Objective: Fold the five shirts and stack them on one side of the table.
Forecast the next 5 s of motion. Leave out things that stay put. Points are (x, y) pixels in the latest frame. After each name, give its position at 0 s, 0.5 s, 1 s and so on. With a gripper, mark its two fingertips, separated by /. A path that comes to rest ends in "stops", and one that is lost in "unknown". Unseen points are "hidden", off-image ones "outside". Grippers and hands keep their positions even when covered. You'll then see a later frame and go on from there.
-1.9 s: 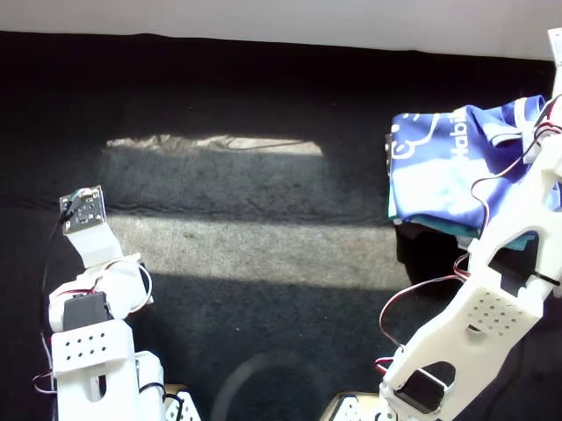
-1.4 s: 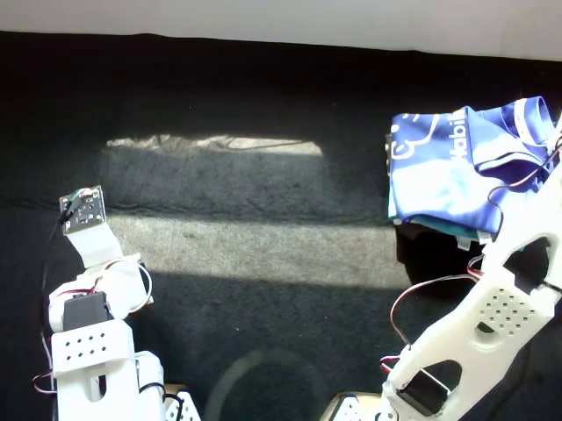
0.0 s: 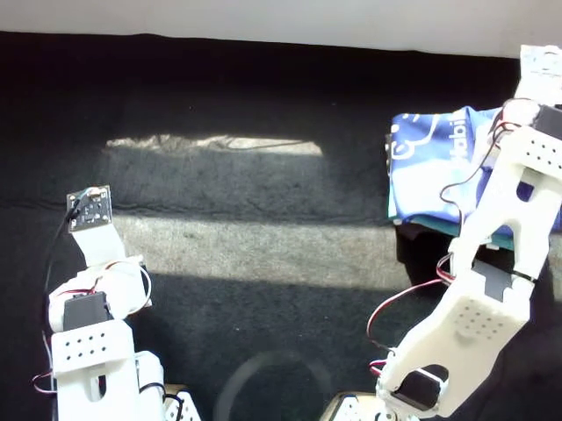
blue shirt with white print: (475, 168) (477, 167) (479, 166) (479, 167) (480, 167) (482, 170) (487, 178) (486, 178) (485, 178) (484, 180) (480, 181)
right gripper: (504, 151)/(493, 145) (527, 149)/(516, 143) (541, 146)/(531, 140) (522, 134)/(512, 128) (530, 144)/(520, 138) (532, 153)/(522, 147) (529, 167)/(518, 161) (522, 154)/(511, 148) (500, 150)/(490, 144) (461, 172)/(451, 168) (445, 194)/(434, 191)

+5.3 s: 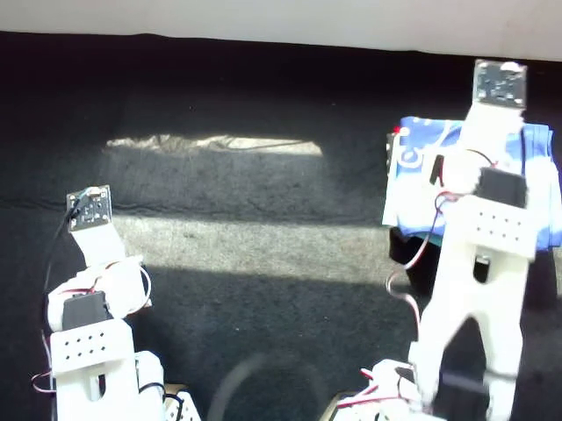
left gripper: (140, 312)/(128, 315) (140, 299)/(129, 300) (140, 287)/(130, 286) (150, 295)/(140, 293) (160, 313)/(150, 314) (163, 322)/(154, 324) stops
right gripper: (451, 190)/(441, 188) (425, 220)/(414, 218) (398, 250)/(388, 249) (383, 270)/(373, 269) (383, 291)/(373, 290) (383, 310)/(374, 310) (383, 315)/(373, 315) stops

